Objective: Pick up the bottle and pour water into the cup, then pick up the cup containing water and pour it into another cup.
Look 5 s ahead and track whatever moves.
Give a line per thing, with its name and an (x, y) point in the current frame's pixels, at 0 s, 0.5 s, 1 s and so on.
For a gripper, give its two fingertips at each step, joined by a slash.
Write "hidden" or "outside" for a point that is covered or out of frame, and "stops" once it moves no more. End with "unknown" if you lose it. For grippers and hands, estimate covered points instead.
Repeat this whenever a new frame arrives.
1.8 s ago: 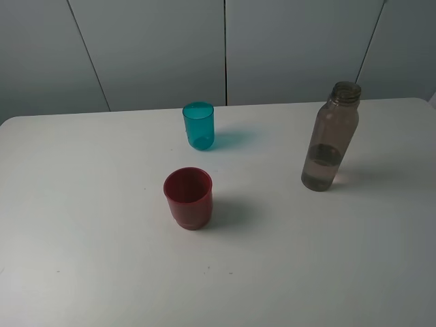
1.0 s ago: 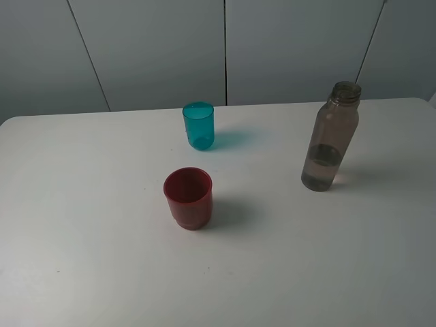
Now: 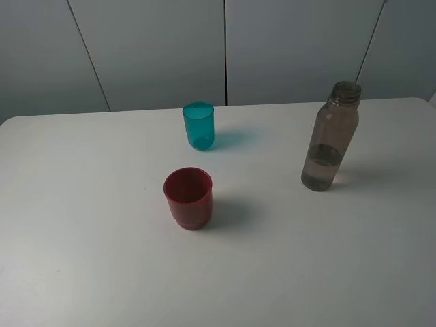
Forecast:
black robot gripper: outside outside outside outside (379, 99)/(379, 91) (360, 140)/(361, 133) (338, 178)/(340, 173) (321, 184)/(334, 177) (305, 182)/(333, 171) (305, 175)/(339, 163) (303, 168)/(341, 156)

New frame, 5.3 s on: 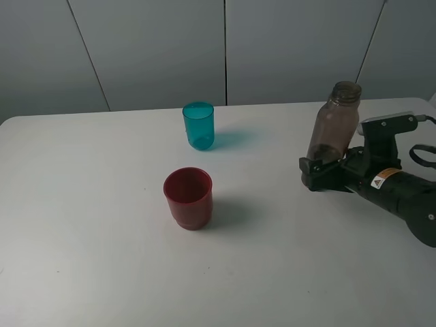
smoky transparent bottle: (330, 138) (330, 138) (330, 138) (330, 138) (331, 138) (332, 136) (333, 122) (329, 80) (294, 55) (255, 50) (241, 59)
black robot gripper: (300, 163)/(339, 151) (301, 156)/(339, 145) (299, 156)/(338, 145) (298, 152)/(337, 142) (298, 148)/(335, 139) (302, 147)/(333, 140) (302, 134)/(331, 128) (296, 95)/(326, 90) (264, 77)/(291, 69) (230, 76)/(253, 63) (223, 89)/(242, 68)

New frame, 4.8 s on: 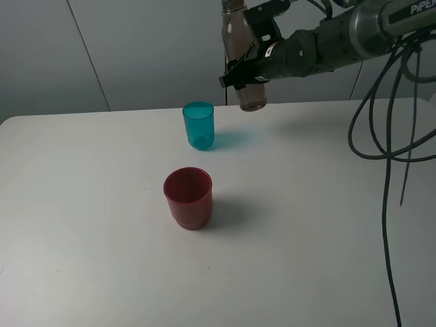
smoky transparent bottle: (242, 54) (240, 67) (239, 76) (237, 84) (239, 82) (239, 79) (240, 73) (240, 70) stops
black robot gripper: (220, 81)/(242, 64) (226, 100)/(243, 73) (232, 106)/(245, 76) (238, 113)/(247, 79) (245, 107)/(251, 71) (249, 103)/(250, 65) (250, 96)/(248, 59) (251, 93)/(248, 55) (249, 91)/(246, 54) stops

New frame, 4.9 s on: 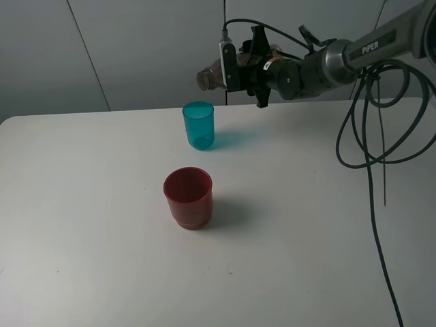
smoky transparent bottle: (239, 69) (238, 68) (239, 69) (240, 66) (240, 62) (240, 59) (238, 57) (233, 54) (227, 52) (221, 51) (220, 49)
black robot gripper: (250, 91)/(244, 52) (249, 89)/(243, 51) (249, 91)/(242, 52) (251, 87)/(241, 48) (252, 82)/(241, 44) (252, 79)/(240, 41) (251, 76)/(236, 39) (248, 72)/(229, 36) (243, 68)/(220, 34) (237, 66)/(212, 33) (235, 67)/(216, 30)

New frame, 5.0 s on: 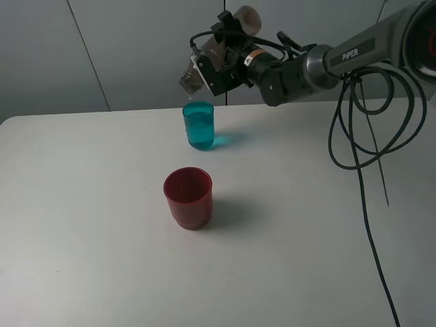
smoky transparent bottle: (221, 49) (230, 45) (280, 35) (312, 61) (335, 81) (331, 83) stops
black robot gripper: (235, 67)/(217, 29) (237, 73)/(245, 25) (260, 80)/(282, 55) (286, 92)/(312, 77) (305, 102)/(334, 93) (302, 103)/(330, 95) (301, 104)/(332, 96) (312, 111)/(344, 104) (318, 117)/(354, 111) (283, 128)/(323, 113) (243, 131)/(279, 113)

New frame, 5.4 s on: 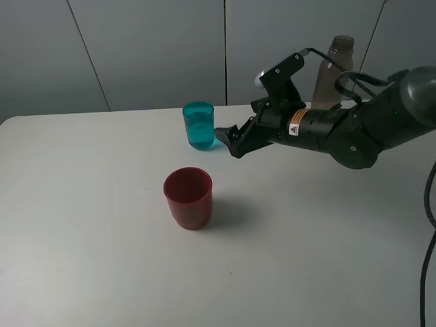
black robot gripper: (215, 133)/(247, 114) (203, 145)/(231, 125) (193, 145)/(222, 123) (190, 143)/(218, 122) (184, 139)/(212, 119) (175, 139)/(204, 119) (174, 137)/(203, 118) (174, 135)/(203, 116) (174, 132)/(204, 115) (175, 130)/(203, 115) (178, 128)/(202, 116)

